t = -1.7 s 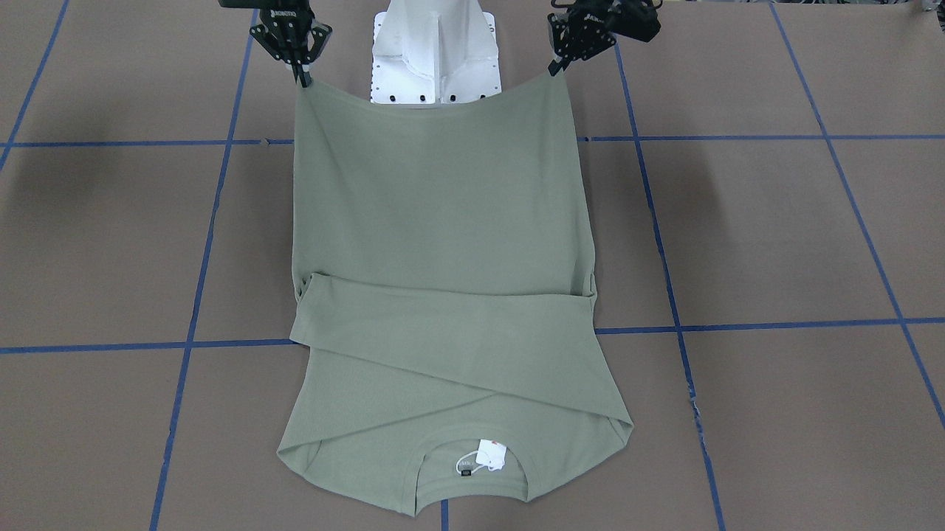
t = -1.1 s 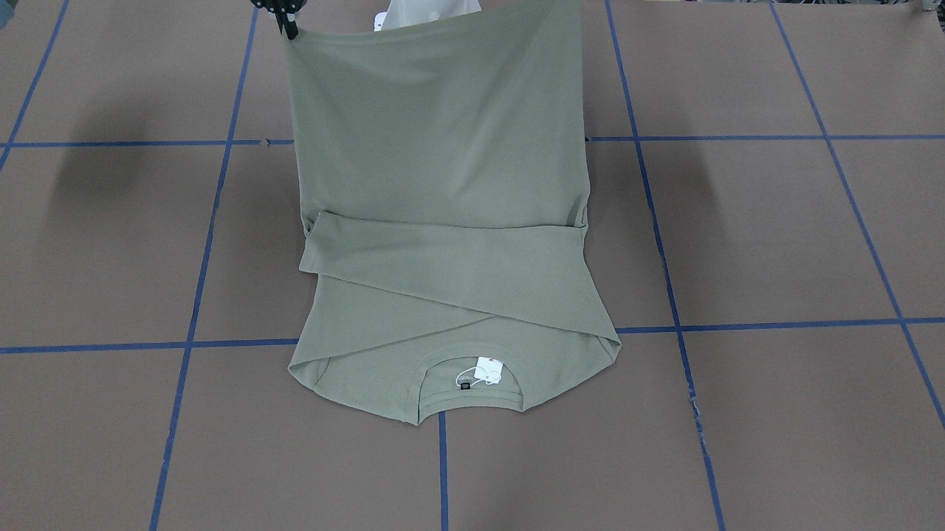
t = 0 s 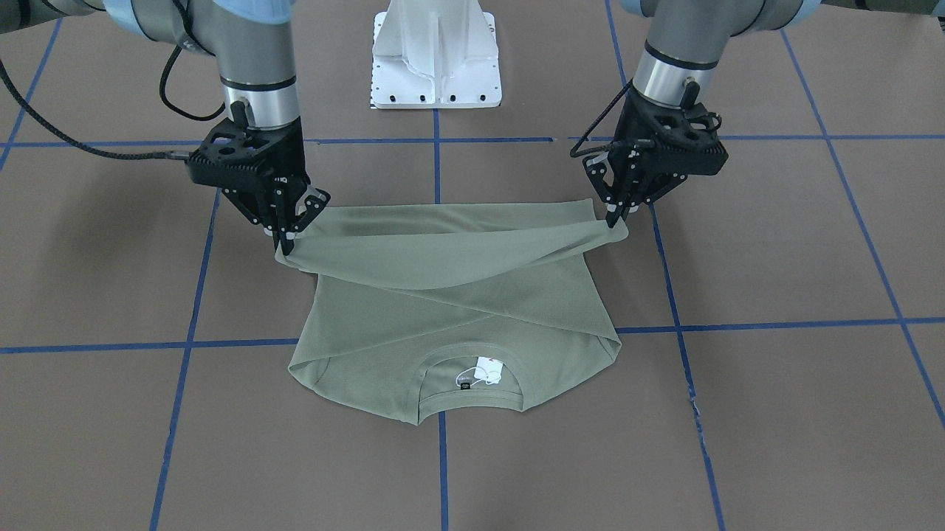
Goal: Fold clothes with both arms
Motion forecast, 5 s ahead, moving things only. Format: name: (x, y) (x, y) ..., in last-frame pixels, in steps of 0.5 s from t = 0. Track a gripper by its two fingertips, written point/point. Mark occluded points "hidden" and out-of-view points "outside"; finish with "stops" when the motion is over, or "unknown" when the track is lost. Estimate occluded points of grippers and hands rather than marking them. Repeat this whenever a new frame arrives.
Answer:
olive green shirt: (452, 310) (456, 309) (460, 308) (460, 308) (459, 308) (459, 308) (459, 308) (459, 308) (459, 308) (473, 309) (489, 310)
robot's left gripper: (615, 226)/(612, 225) (618, 308)/(616, 308) (620, 349)/(618, 349) (620, 351)/(616, 351) (637, 325)/(587, 317) (626, 253)/(582, 245) (605, 226)/(574, 221) (591, 216)/(563, 211) (592, 217)/(565, 213) (591, 217)/(566, 214) (582, 218)/(581, 218)
robot's right gripper: (288, 252)/(286, 251) (312, 322)/(309, 321) (309, 371)/(307, 370) (306, 381)/(296, 379) (328, 368)/(271, 364) (323, 354)/(261, 351) (326, 349)/(264, 348) stops

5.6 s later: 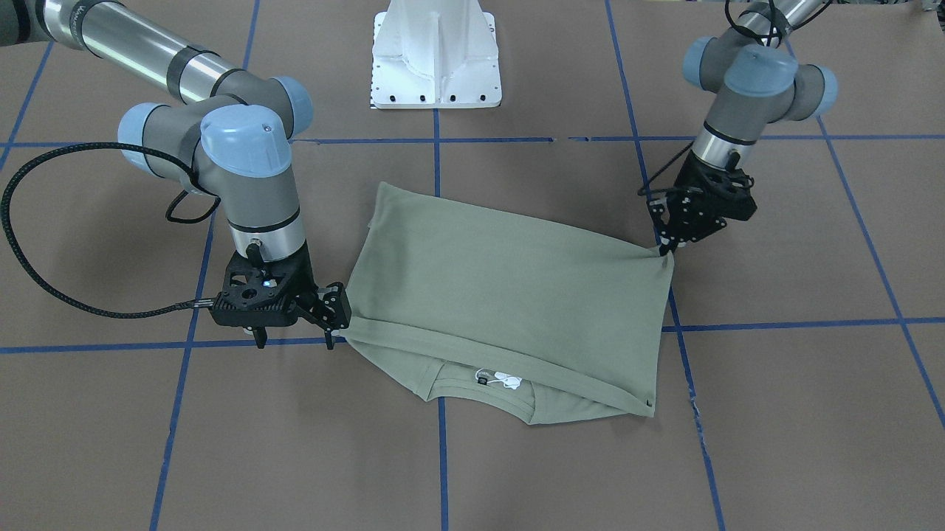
olive green shirt: (509, 311) (535, 334) (560, 357) (585, 380) stops
robot's left gripper: (664, 259)/(663, 258) (722, 385)/(720, 385) (756, 462)/(751, 461) (777, 446)/(727, 434) (784, 413)/(721, 396) (782, 408)/(719, 391) stops
robot's right gripper: (330, 346)/(267, 345) (332, 343)/(269, 343) (338, 339)/(276, 338) (412, 350)/(352, 344) (466, 364)/(416, 358) (475, 359)/(436, 354) (474, 357)/(443, 354) (469, 357)/(442, 355) (469, 356)/(439, 355) (466, 357)/(441, 355) (456, 356)/(454, 356)

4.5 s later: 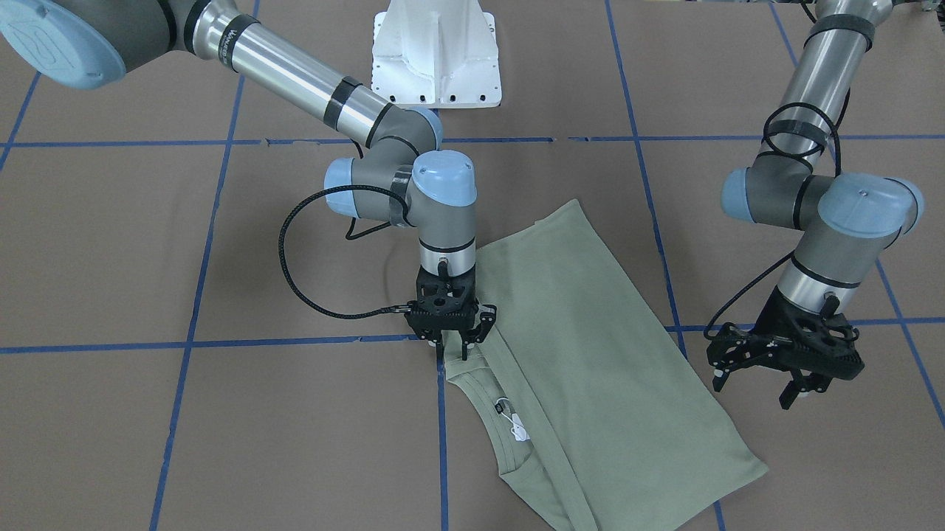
olive green shirt: (588, 382) (588, 382) (546, 358) (497, 331) (449, 304) (439, 298) stops
robot's left gripper: (779, 405)/(717, 389) (779, 405)/(717, 389) (771, 403)/(710, 387) (763, 401)/(703, 384) stops
robot's right gripper: (466, 357)/(441, 355) (456, 356)/(454, 356) (442, 324)/(441, 324) (385, 236)/(384, 236) (344, 209)/(343, 209) (352, 206)/(334, 207) (404, 195)/(356, 200) (403, 175)/(362, 186) (396, 170)/(368, 179) (391, 168)/(370, 175) (372, 174)/(372, 174)

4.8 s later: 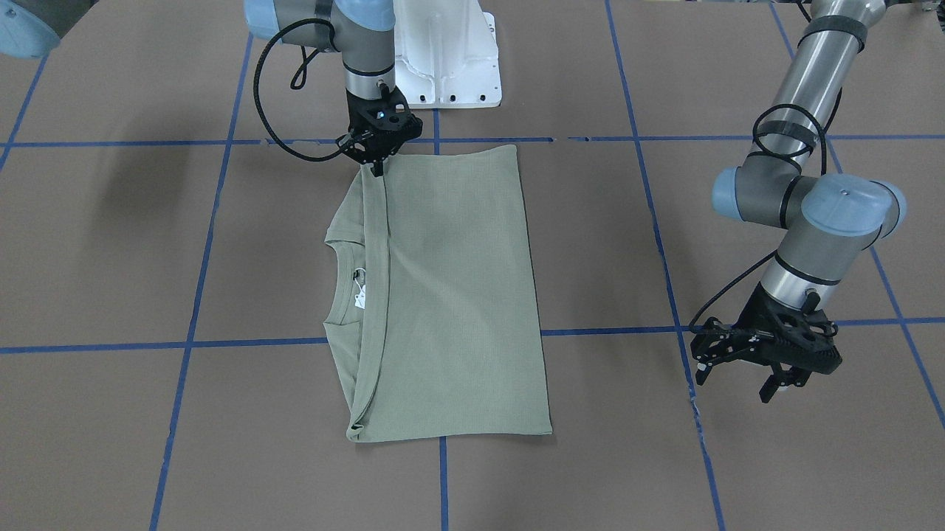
robot's left gripper: (759, 399)/(700, 382) (753, 397)/(695, 380) (744, 393)/(686, 376) (744, 393)/(686, 376) (742, 392)/(685, 376) (739, 391)/(683, 375) (738, 390)/(681, 374) (733, 389)/(677, 373) (729, 383)/(674, 367) (728, 382)/(674, 366) (722, 379)/(668, 364)
robot's right gripper: (381, 173)/(374, 175) (352, 170)/(352, 170) (339, 161)/(338, 161) (356, 151)/(339, 151) (388, 156)/(342, 160) (397, 169)/(356, 174) (387, 179)/(374, 182) (376, 183)/(376, 183) (344, 180)/(344, 180) (342, 167)/(339, 167) (381, 157)/(341, 160)

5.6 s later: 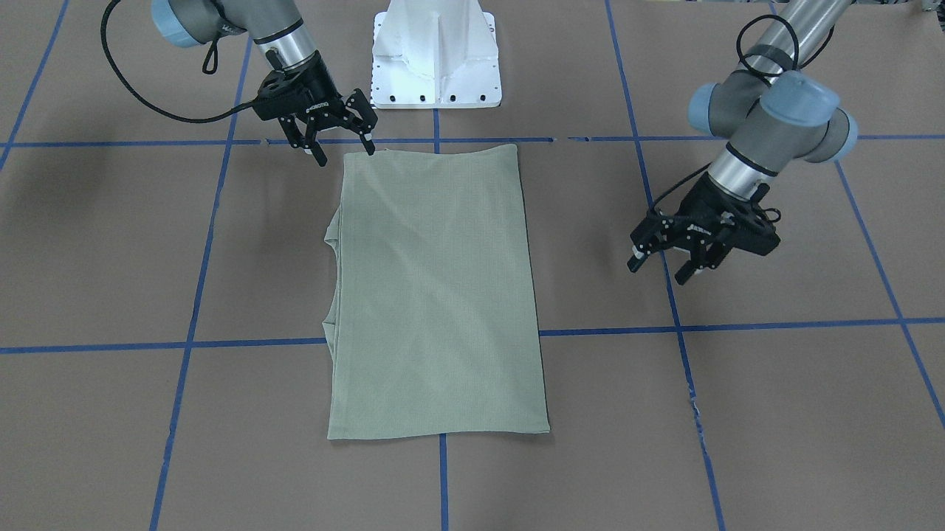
robot's left gripper: (675, 285)/(631, 272) (596, 189)/(561, 181) (537, 161)/(506, 159) (514, 163)/(485, 163) (515, 162)/(486, 162) (514, 163)/(487, 162) (498, 163)/(496, 163) stops
robot's right gripper: (372, 154)/(328, 165) (352, 171)/(311, 176) (346, 179)/(307, 181) (346, 179)/(307, 181) (347, 179)/(308, 181) (347, 181)/(308, 183) (347, 187)/(312, 185) (378, 174)/(352, 165) (389, 161)/(361, 151) (390, 165)/(362, 155) (389, 169)/(363, 159)

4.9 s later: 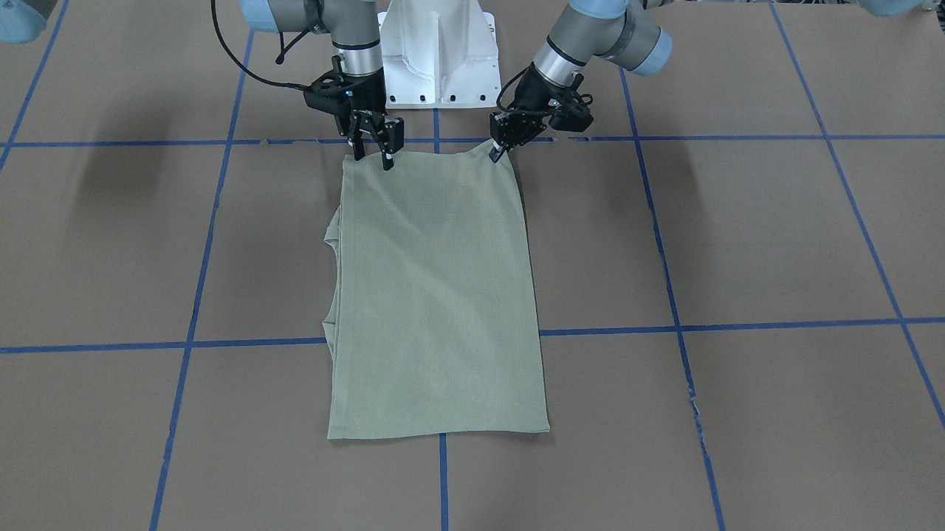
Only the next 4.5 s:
olive green shirt: (434, 296) (434, 297) (436, 286) (441, 248) (446, 209) (451, 218) (455, 240) (458, 257) stops
robot's left gripper: (494, 161)/(492, 161) (494, 161)/(492, 161) (493, 156)/(491, 156) (491, 89)/(489, 88) (497, 56)/(494, 56) (506, 134)/(503, 134) (536, 213)/(533, 213) (545, 256)/(542, 256) (542, 266)/(534, 267) (585, 270)/(540, 263)
robot's right gripper: (389, 169)/(362, 159) (392, 171)/(373, 164) (389, 166)/(387, 165) (385, 120)/(382, 119) (380, 88)/(377, 88) (399, 164)/(397, 163) (414, 227)/(411, 226) (410, 251)/(407, 250) (416, 265)/(407, 263) (447, 257)/(405, 250)

